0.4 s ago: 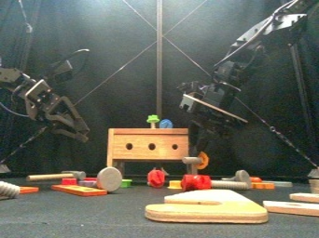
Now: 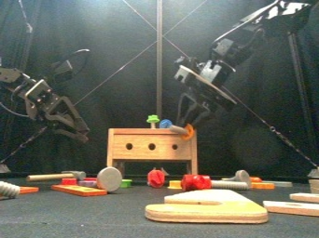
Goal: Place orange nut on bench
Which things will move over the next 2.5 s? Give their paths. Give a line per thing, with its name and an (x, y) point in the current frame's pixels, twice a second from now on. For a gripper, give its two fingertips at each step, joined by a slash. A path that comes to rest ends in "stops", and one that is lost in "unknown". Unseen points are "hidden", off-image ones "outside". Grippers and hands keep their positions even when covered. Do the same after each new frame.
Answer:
orange-headed bolt: (183, 131) (152, 108) (140, 104) (141, 114) (143, 124) (143, 126)
right gripper: (180, 128)/(186, 131) (150, 105)/(157, 109) (138, 102)/(144, 105) (138, 112)/(144, 115) (138, 123)/(144, 125) (137, 122)/(145, 126)

